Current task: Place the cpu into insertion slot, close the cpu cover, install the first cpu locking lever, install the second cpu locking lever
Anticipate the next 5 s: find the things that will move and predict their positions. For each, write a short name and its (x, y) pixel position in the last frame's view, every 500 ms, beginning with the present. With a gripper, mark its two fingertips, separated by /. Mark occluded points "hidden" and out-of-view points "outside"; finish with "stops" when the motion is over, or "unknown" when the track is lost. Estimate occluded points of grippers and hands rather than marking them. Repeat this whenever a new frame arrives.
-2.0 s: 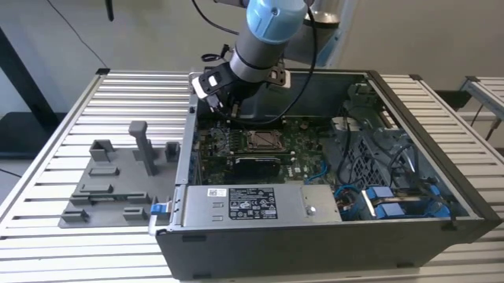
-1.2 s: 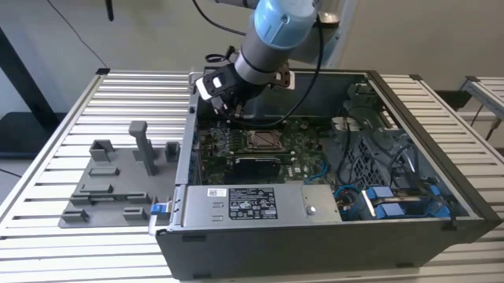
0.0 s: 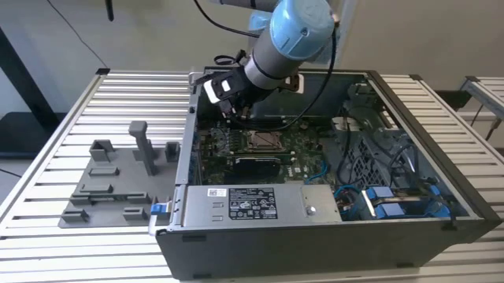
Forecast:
thin metal cpu locking lever: (244, 123) (245, 123) (247, 122) (250, 122) (251, 122) (252, 122) (253, 123) stops
gripper: (233, 109)/(233, 109) (237, 110)/(237, 109) (241, 110)/(241, 109) (247, 109)/(247, 109) (248, 109)/(248, 109) (248, 115)/(248, 114) (249, 119)/(249, 119) (254, 121)/(254, 121) (258, 122)/(258, 122) (260, 122)/(259, 122) (259, 117)/(259, 117)

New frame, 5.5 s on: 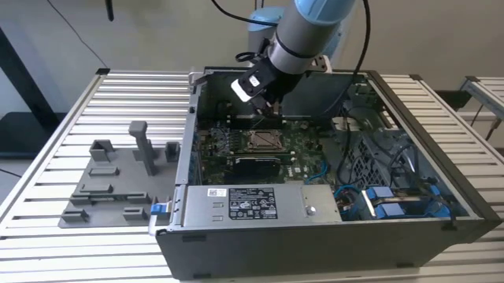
gripper: (258, 113)/(258, 113) (257, 111)/(257, 110) (257, 110)/(257, 109) (257, 108)/(257, 108) (257, 108)/(257, 108) (256, 108)/(256, 108) (253, 110)/(253, 109) (251, 111)/(251, 111) (249, 112)/(249, 112) (247, 113)/(247, 113) (245, 115)/(245, 115)

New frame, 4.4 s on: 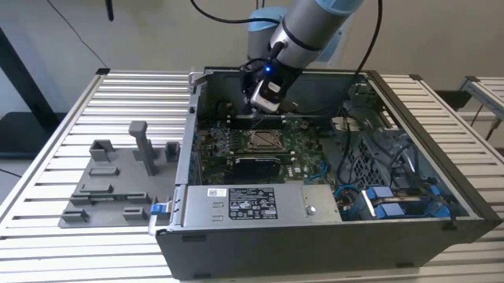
gripper: (247, 113)/(247, 113) (245, 115)/(245, 114) (243, 115)/(243, 115) (243, 115)/(243, 115) (243, 115)/(243, 115) (249, 117)/(249, 117) (256, 119)/(255, 119) (262, 120)/(261, 120) stops

